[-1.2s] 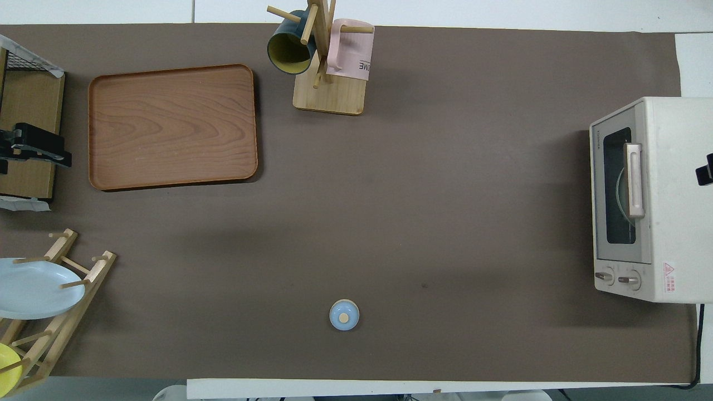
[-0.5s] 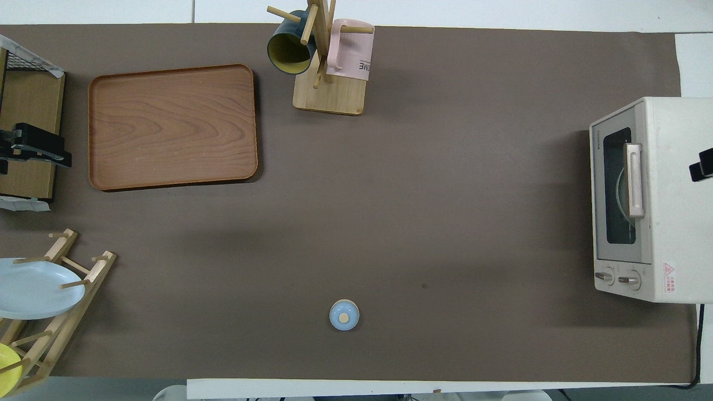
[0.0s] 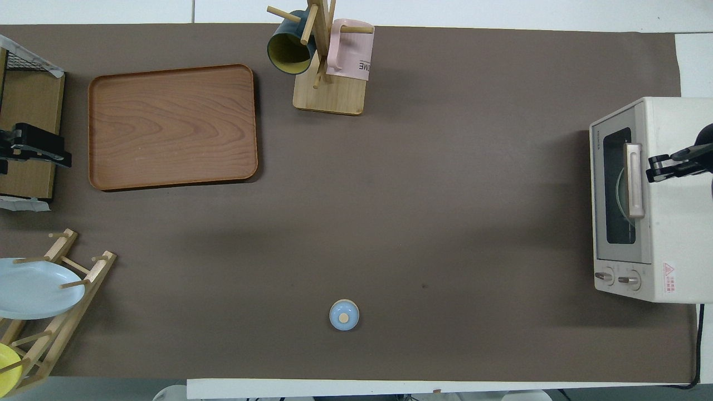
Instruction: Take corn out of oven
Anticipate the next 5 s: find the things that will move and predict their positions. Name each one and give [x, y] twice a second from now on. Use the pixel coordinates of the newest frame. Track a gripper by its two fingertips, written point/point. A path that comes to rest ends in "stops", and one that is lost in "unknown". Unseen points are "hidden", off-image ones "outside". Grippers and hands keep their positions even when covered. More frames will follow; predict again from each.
toaster oven door: [619, 185] [619, 185] [611, 184] [584, 186] [562, 190] stops
pale green plate: hidden hidden hidden hidden [615, 197] [615, 197] hidden [613, 197] hidden [486, 190] [403, 200]
yellow corn cob: hidden hidden hidden hidden [628, 199] [628, 199] hidden hidden hidden [528, 174] [440, 199]
robot's right gripper: [662, 174]/[652, 175] [646, 181]/[646, 181] [631, 180]/[630, 180] [556, 170]/[556, 170] [514, 170]/[513, 170] [499, 158]/[492, 159] [579, 180]/[548, 179] [593, 189]/[564, 187] [574, 194]/[570, 194] [501, 176]/[500, 177] [333, 193]/[332, 193]

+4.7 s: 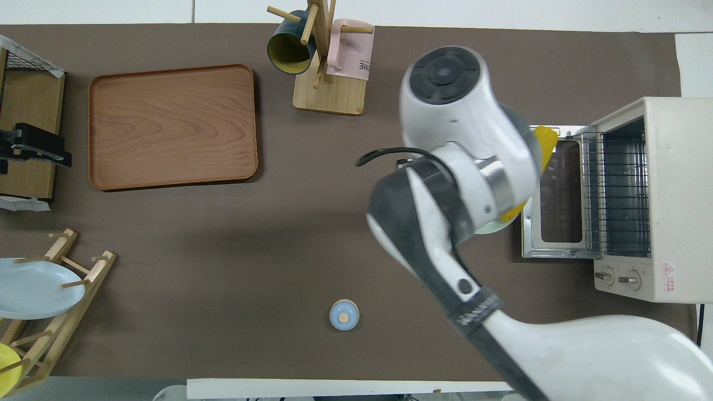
toaster oven door: [559, 192] [559, 192] [559, 192] [559, 192] [559, 192] [564, 190] [593, 187] [619, 185] stops
pale green plate: [486, 190] [341, 207] [326, 215] stops
yellow corn cob: [528, 174] [373, 218] [344, 221] [346, 222] [346, 223] hidden hidden [310, 198] [232, 168] [165, 122] [170, 113]
robot's left gripper: [63, 159]/[3, 166] [61, 162]/[0, 169] [55, 163]/outside [169, 200]/[118, 203] [335, 221]/[291, 224] [370, 215]/[330, 216] [367, 207]/[331, 208] [333, 188]/[310, 194] [210, 143]/[186, 156] [160, 108]/[136, 114] [186, 101]/[149, 108]
robot's right gripper: [415, 185]/[414, 185] [298, 202]/[297, 201] [301, 191]/[271, 180] [458, 157]/[426, 154] [509, 197]/[508, 197] [517, 199]/[517, 199] [576, 188]/[576, 188] [638, 184]/[626, 186] outside/[691, 163] outside/[697, 162] outside/[685, 167]

